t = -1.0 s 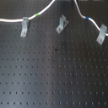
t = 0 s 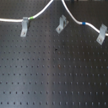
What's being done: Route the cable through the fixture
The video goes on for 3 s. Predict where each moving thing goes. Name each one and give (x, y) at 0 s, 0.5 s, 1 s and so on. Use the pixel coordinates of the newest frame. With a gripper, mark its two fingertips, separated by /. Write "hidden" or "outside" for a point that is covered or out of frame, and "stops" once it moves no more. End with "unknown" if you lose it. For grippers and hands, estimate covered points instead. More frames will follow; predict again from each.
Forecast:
white cable with colored bands: (55, 15) (54, 15) (54, 16) (55, 17) (55, 18) (56, 19) (56, 19)
left gripper: outside outside outside outside (23, 5)/(20, 2) (25, 12)/(23, 8) (28, 20)/(25, 15)
right gripper: outside outside outside outside (59, 5)/(58, 2) (59, 8)/(58, 4) (60, 10)/(59, 7)

